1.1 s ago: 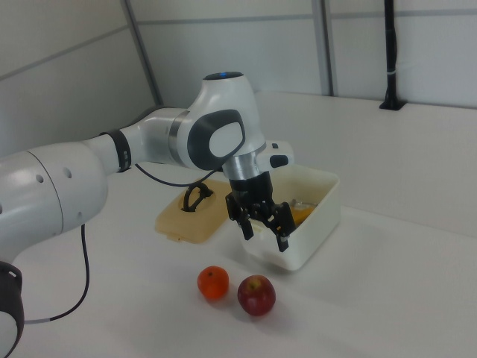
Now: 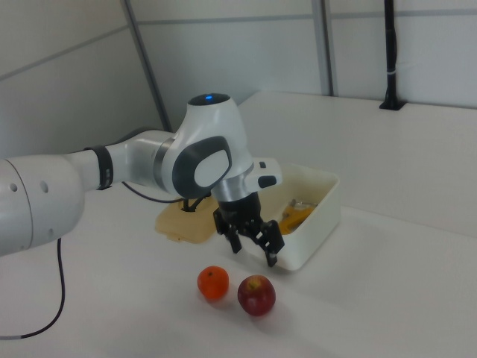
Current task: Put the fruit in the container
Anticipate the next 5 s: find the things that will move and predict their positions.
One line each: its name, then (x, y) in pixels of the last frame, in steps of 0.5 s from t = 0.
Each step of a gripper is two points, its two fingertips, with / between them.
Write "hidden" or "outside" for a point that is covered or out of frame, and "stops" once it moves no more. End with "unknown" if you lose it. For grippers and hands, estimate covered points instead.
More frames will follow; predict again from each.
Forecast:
red apple: (256, 295) (256, 295) (256, 291) (255, 270) (254, 249) (266, 243) (279, 236) (284, 234) stops
orange: (213, 283) (213, 283) (213, 283) (213, 283) (213, 283) (213, 283) (213, 283) (213, 283) (213, 283) (214, 279) (223, 255)
gripper: (273, 263)/(240, 251) (260, 290)/(227, 279) (272, 298)/(239, 289) (272, 299)/(241, 292) (270, 256)/(239, 247) (289, 213)/(259, 206) (292, 217)/(262, 206) (250, 253)/(219, 243) (214, 281)/(181, 274) (220, 288)/(188, 283) (228, 285)/(199, 282)

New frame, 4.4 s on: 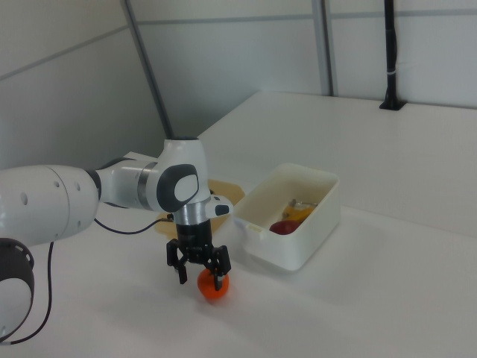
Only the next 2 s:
orange: (213, 283) (221, 258) (230, 234) (238, 210) (263, 205)
gripper: (218, 289)/(186, 283) (228, 284)/(197, 281) (229, 271)/(203, 268) (251, 216)/(226, 209) (275, 213)/(251, 202)

